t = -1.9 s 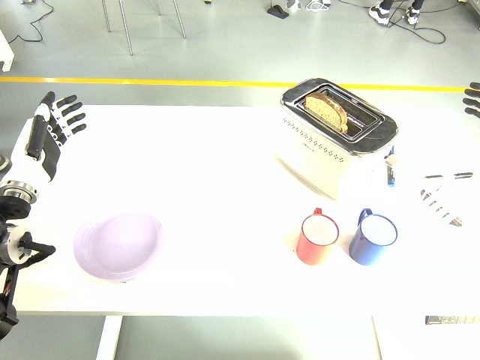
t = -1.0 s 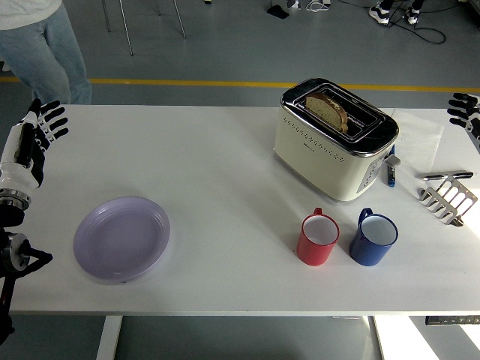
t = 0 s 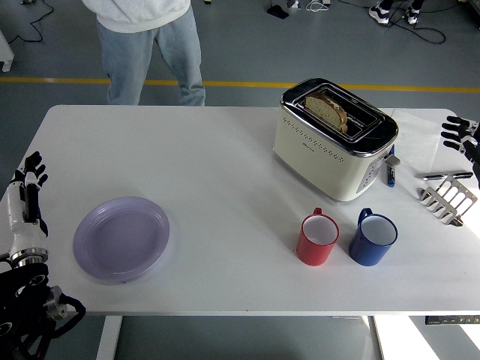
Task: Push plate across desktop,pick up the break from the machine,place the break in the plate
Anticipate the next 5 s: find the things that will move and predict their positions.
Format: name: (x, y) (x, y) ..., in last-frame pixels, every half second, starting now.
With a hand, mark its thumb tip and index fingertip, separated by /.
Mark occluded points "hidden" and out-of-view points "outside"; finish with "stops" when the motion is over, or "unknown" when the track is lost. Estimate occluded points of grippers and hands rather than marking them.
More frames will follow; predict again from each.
purple plate: (121, 239) (121, 239) (121, 239) (126, 238) (132, 236) (145, 232) (157, 233) (169, 236) (180, 238) (181, 240) (190, 241)
left robot hand: (29, 158)/(37, 153) (42, 179)/(51, 175) (56, 200)/(65, 196) (70, 204)/(78, 200) (80, 203)/(88, 199) (95, 193)/(105, 191) (108, 193)/(118, 190) (121, 192)/(132, 190) (133, 195)/(144, 193) (130, 202)/(142, 200) (140, 200)/(152, 197)
right robot hand: (461, 132)/(448, 119) (461, 132)/(447, 119) (460, 133)/(446, 119) (458, 133)/(444, 120) (453, 136)/(440, 124) (451, 136)/(438, 124) (454, 133)/(440, 121) (451, 135)/(438, 121) (451, 137)/(438, 124) (447, 144)/(433, 130) (445, 144)/(432, 130)

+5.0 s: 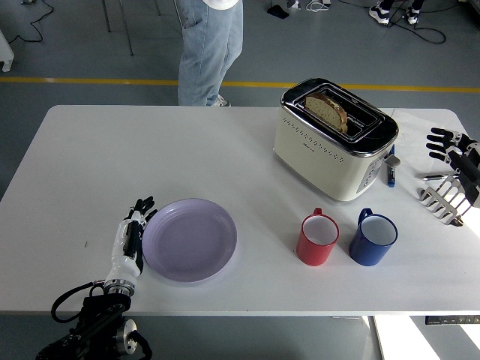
purple plate: (190, 241) (200, 242) (210, 245) (218, 248) (224, 250) stops
left robot hand: (140, 200)/(152, 197) (151, 196)/(164, 194) (162, 194)/(174, 192) (172, 194)/(185, 193) (178, 197)/(192, 197) (173, 196)/(187, 195) (129, 188)/(140, 185) (75, 187)/(87, 183) (25, 183)/(43, 177) (21, 176)/(46, 168) (9, 177)/(37, 166)
right robot hand: (445, 144)/(432, 130) (447, 141)/(433, 128) (447, 139)/(434, 126) (448, 140)/(434, 127) (446, 144)/(433, 131) (445, 144)/(432, 132) (435, 129)/(424, 114) (393, 107)/(392, 88) (341, 115)/(351, 81) (315, 109)/(328, 71) (313, 110)/(318, 80)

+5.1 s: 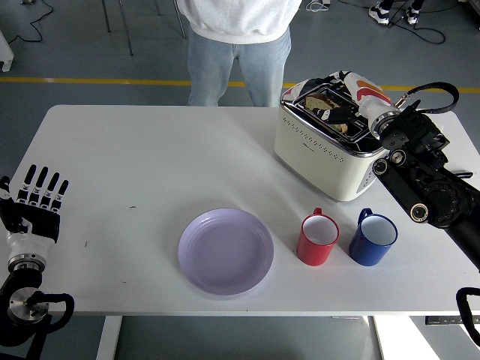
slice of bread: (324, 124) (324, 124) (324, 124) (326, 121) (330, 93) (287, 58) (229, 134) (228, 203) (227, 229) (226, 238) (235, 233)
left robot hand: (6, 177)/(34, 166) (9, 178)/(37, 168) (7, 179)/(34, 169) (9, 182)/(35, 173) (9, 188)/(35, 178) (10, 188)/(36, 178) (7, 187)/(33, 176) (8, 186)/(34, 175) (9, 187)/(35, 178) (11, 192)/(36, 182) (11, 193)/(36, 184)
right robot hand: (313, 110)/(317, 83) (324, 109)/(326, 91) (328, 108)/(330, 94) (331, 105)/(330, 91) (338, 71)/(334, 60) (301, 31)/(297, 18) (243, 103)/(239, 89) (233, 173)/(227, 162) (230, 200)/(225, 191) (229, 209)/(223, 199) (234, 203)/(226, 195)

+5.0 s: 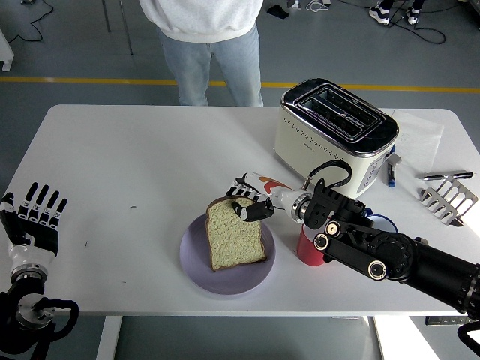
slice of bread: (235, 233) (229, 244) (227, 248) stops
left robot hand: (11, 193)/(36, 184) (9, 190)/(34, 181) (8, 189)/(34, 179) (8, 188)/(34, 178) (10, 183)/(36, 172) (14, 174)/(41, 164) (18, 167)/(45, 157) (21, 163)/(49, 153) (24, 160)/(51, 151) (25, 159)/(53, 150) (26, 155)/(54, 146)
right robot hand: (234, 203)/(226, 195) (222, 201)/(219, 179) (211, 155)/(210, 124) (296, 73)/(288, 46) (436, 56)/(423, 41) (478, 112)/(473, 102) (478, 146)/(471, 137) (478, 149)/(467, 141) (478, 149)/(469, 141) (478, 149)/(473, 140) (478, 147)/(475, 139)

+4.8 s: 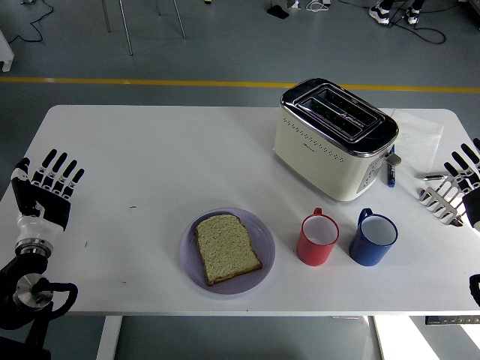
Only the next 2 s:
left robot hand: (27, 159)/(55, 150) (25, 148)/(53, 140) (30, 143)/(59, 135) (43, 146)/(72, 142) (51, 148)/(80, 146)
right robot hand: (478, 148)/(475, 139) (478, 146)/(475, 137) (478, 149)/(475, 141) (478, 156)/(466, 150) (478, 164)/(460, 160)

